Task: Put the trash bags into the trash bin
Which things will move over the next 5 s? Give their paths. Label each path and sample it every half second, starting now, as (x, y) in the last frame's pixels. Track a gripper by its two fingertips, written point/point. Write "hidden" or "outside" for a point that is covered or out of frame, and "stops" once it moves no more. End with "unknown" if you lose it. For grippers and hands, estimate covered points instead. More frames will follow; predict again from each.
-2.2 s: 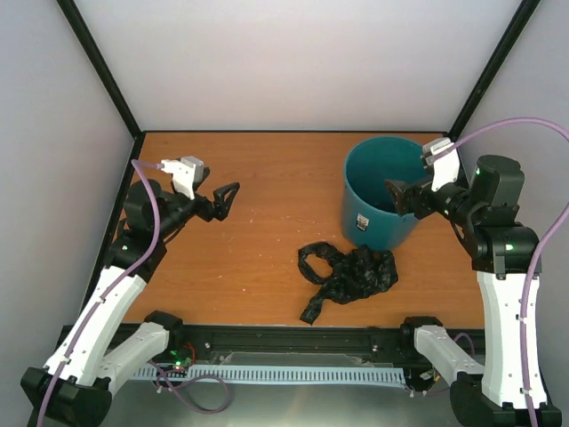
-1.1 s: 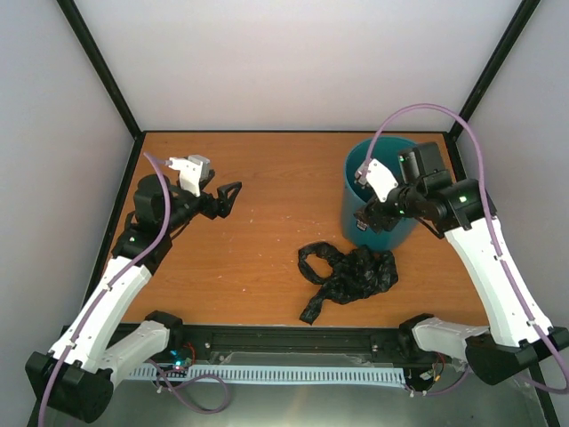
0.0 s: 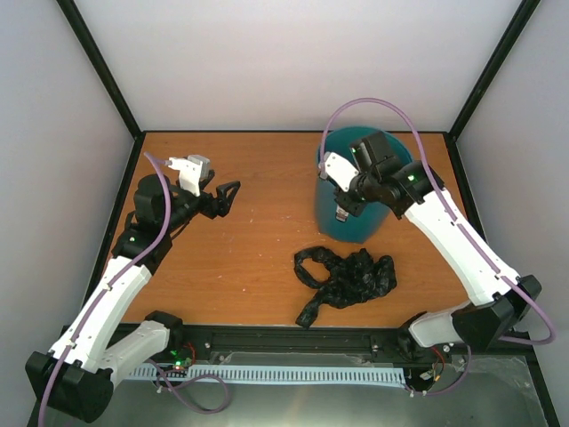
teal trash bin: (360, 183) (326, 153) (313, 141) (309, 139) stops
black plastic trash bag: (348, 280) (348, 280) (348, 280) (348, 280) (348, 280) (344, 265) (342, 244) (342, 239) (342, 239) (333, 237) (316, 242)
robot's left gripper: (214, 172)/(239, 183) (213, 172)/(238, 183) (211, 172)/(237, 182) (227, 180)/(244, 187) (267, 247)/(281, 254) (269, 245)/(285, 251) (272, 244)/(287, 250) (284, 250)/(297, 256) (310, 257)/(318, 263) (298, 258)/(298, 258) (274, 238)/(274, 238)
robot's right gripper: (336, 193)/(337, 191) (302, 159)/(303, 157) (289, 155)/(299, 137) (320, 196)/(337, 172) (361, 256)/(376, 230) (382, 264)/(390, 239) (383, 222)/(402, 195) (368, 259)/(381, 231) (355, 292)/(363, 258) (364, 269)/(372, 252) (354, 221)/(354, 220)

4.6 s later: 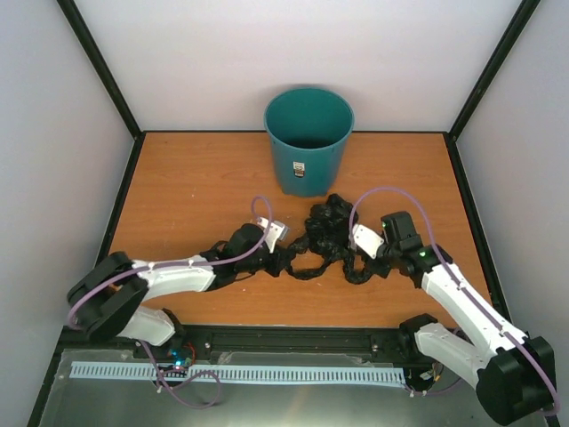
black plastic trash bag: (329, 234) (312, 244) (303, 251) (301, 252) (301, 253) (294, 244) (296, 250) (299, 261) (297, 247) (308, 209) (319, 171)
robot's left gripper: (295, 255)/(295, 256) (271, 239)/(271, 239) (266, 267)/(273, 271) (269, 281)/(278, 288) (280, 289)/(288, 296) (285, 263)/(285, 263) (267, 230)/(267, 230) (269, 270)/(269, 270) (272, 270)/(272, 270) (273, 271)/(273, 271) (294, 158)/(294, 158)
robot's right gripper: (363, 256)/(369, 246) (351, 224)/(352, 223) (342, 236)/(342, 235) (341, 236)/(341, 236) (341, 238)/(341, 237) (341, 238)/(341, 237) (339, 209)/(340, 208) (345, 253)/(346, 250) (339, 276)/(342, 260) (334, 278)/(336, 270) (343, 129)/(343, 128)

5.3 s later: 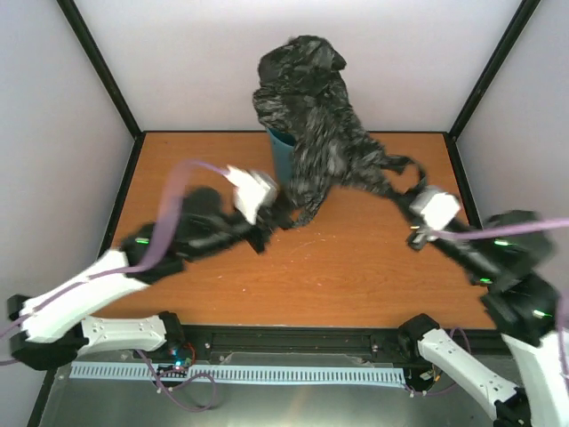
black plastic trash bag: (325, 129) (322, 261) (336, 247) (342, 111) (336, 262) (341, 248) (342, 222) (339, 213) (325, 277) (338, 199) (348, 122)
robot's left gripper: (295, 211)/(295, 211) (250, 234)/(250, 234) (291, 208)/(291, 208) (281, 179)/(281, 179) (281, 239)/(281, 239) (304, 217)/(304, 217) (271, 93)/(271, 93) (289, 279)/(289, 279) (284, 222)/(284, 222) (283, 157)/(283, 157) (259, 160)/(259, 160)
robot's right gripper: (384, 189)/(384, 188) (378, 244)/(378, 243) (355, 196)/(355, 196) (436, 168)/(437, 167) (400, 255)/(400, 254) (374, 202)/(375, 201) (429, 66)/(431, 65) (369, 262)/(369, 261) (377, 228)/(378, 227) (361, 142)/(361, 142) (438, 147)/(440, 146)

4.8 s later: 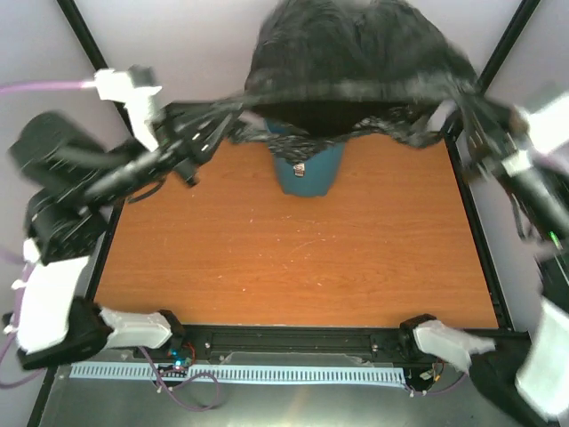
black plastic trash bag: (353, 76) (340, 200) (332, 306) (338, 209) (361, 98) (340, 218) (331, 305) (355, 185) (356, 131) (342, 210) (339, 261)
robot's left gripper: (243, 105)/(243, 105) (286, 283)/(286, 283) (301, 241)/(301, 241) (300, 150)/(300, 150) (253, 133)/(253, 133) (289, 296)/(289, 296) (318, 286)/(318, 286) (307, 122)/(307, 122) (325, 230)/(325, 230) (310, 266)/(310, 266) (304, 266)/(304, 266)
robot's right gripper: (452, 88)/(454, 87) (363, 251)/(363, 250) (373, 235)/(373, 234) (361, 141)/(362, 141) (459, 139)/(461, 138) (369, 278)/(369, 277) (366, 268)/(366, 267) (409, 99)/(410, 98) (380, 197)/(381, 196) (377, 242)/(377, 241) (379, 238)/(380, 237)

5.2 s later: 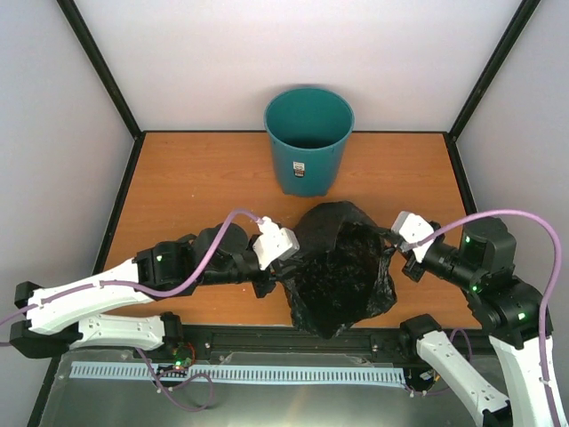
black plastic trash bag: (340, 269) (334, 253) (299, 211) (220, 186) (179, 185) (188, 192) (193, 193) stops
robot's left gripper: (301, 263)/(301, 263) (281, 228)/(281, 228) (230, 179)/(230, 179) (177, 130)/(177, 130) (205, 198)/(205, 198) (213, 217)/(213, 217) (211, 215)/(211, 215) (211, 214)/(211, 214) (216, 216)/(216, 216) stops
robot's right gripper: (382, 231)/(382, 230) (362, 208)/(362, 208) (300, 165)/(300, 164) (253, 111)/(253, 110) (244, 153)/(244, 152) (249, 171)/(250, 171) (257, 183)/(258, 180) (261, 180)/(266, 165) (280, 147)/(291, 129) (286, 148)/(292, 138) (289, 151)/(291, 148)

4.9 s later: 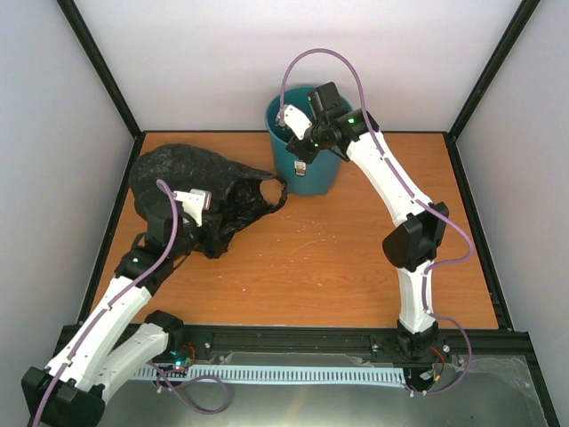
teal trash bin: (309, 139) (324, 154) (341, 180) (345, 198) (342, 209) stops
black plastic trash bag: (197, 194) (198, 193) (198, 193) (198, 193) (198, 193) (198, 193) (198, 193) (202, 191) (216, 186) (232, 169) (246, 148)
robot's left gripper: (220, 216)/(220, 216) (218, 215)/(218, 215) (217, 214)/(217, 214) (218, 214)/(218, 214) (217, 214)/(217, 214) (217, 214)/(217, 214) (219, 215)/(219, 215) (220, 211)/(220, 211) (217, 160)/(217, 160) (229, 82)/(229, 82) (244, 39)/(244, 39)
robot's right gripper: (288, 150)/(291, 146) (301, 164)/(302, 162) (321, 194)/(323, 192) (333, 215)/(334, 213) (330, 238)/(331, 235) (326, 253)/(328, 236) (351, 208)/(368, 190) (399, 189)/(422, 185) (401, 191)/(424, 187) (399, 195)/(422, 191) (398, 197)/(424, 192)

